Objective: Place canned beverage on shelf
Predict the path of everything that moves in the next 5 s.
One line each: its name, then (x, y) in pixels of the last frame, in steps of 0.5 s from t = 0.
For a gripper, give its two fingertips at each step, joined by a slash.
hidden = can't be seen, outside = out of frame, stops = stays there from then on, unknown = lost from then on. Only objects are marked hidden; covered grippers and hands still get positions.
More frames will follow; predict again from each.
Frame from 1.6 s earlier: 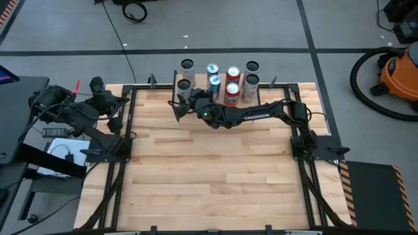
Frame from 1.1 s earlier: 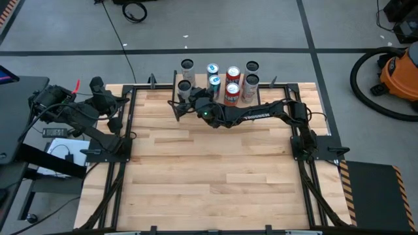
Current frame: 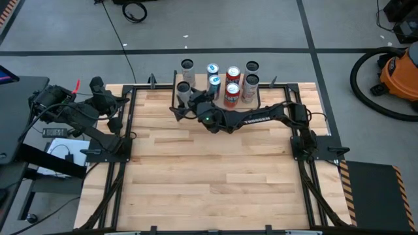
robot's right gripper: (177, 95)/(191, 88) (180, 90)/(194, 84) (180, 89)/(194, 83) (180, 91)/(195, 84) (181, 91)/(196, 85) (184, 96)/(199, 89) (190, 94)/(201, 86) (194, 85)/(195, 84) (192, 77)/(192, 77) (193, 82)/(193, 82) (189, 80)/(189, 80)

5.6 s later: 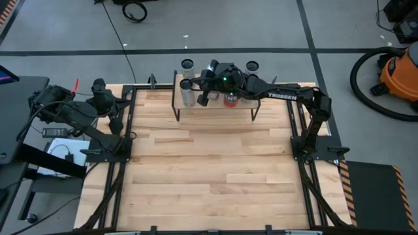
robot's right gripper: (191, 80)/(191, 80) (191, 82)/(191, 82) (190, 85)/(190, 85) (187, 92)/(187, 92) (188, 89)/(188, 89) (190, 84)/(190, 84) (187, 81)/(187, 81) (187, 79)/(187, 78) (184, 85)/(184, 85) (186, 84)/(186, 84) (190, 81)/(190, 81)

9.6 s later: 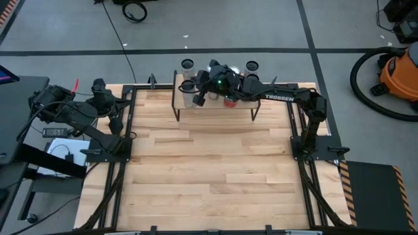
robot's left gripper: (133, 102)/(133, 102) (133, 102)/(133, 102) (133, 102)/(133, 102) (133, 102)/(133, 102) (133, 102)/(133, 102) (133, 102)/(133, 102) (133, 102)/(133, 102) (133, 102)/(133, 102) (121, 96)/(121, 96) (120, 100)/(120, 101) (131, 123)/(131, 123)
robot's right gripper: (191, 78)/(191, 77) (189, 81)/(189, 81) (188, 88)/(188, 87) (190, 87)/(190, 87) (193, 83)/(193, 83) (193, 82)/(193, 82) (197, 86)/(197, 85) (202, 85)/(202, 84) (227, 93)/(228, 93) (263, 102)/(263, 101) (263, 120)/(263, 119)

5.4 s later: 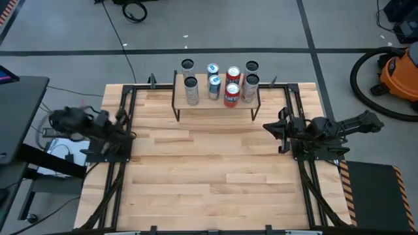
robot's left gripper: (134, 139)/(134, 139) (143, 167)/(143, 167) (156, 163)/(156, 163) stops
robot's right gripper: (263, 125)/(263, 124) (259, 134)/(259, 134) (257, 136)/(257, 135) (256, 137)/(256, 136) (256, 143)/(256, 142) (256, 142)/(256, 141) (262, 136)/(262, 135) stops

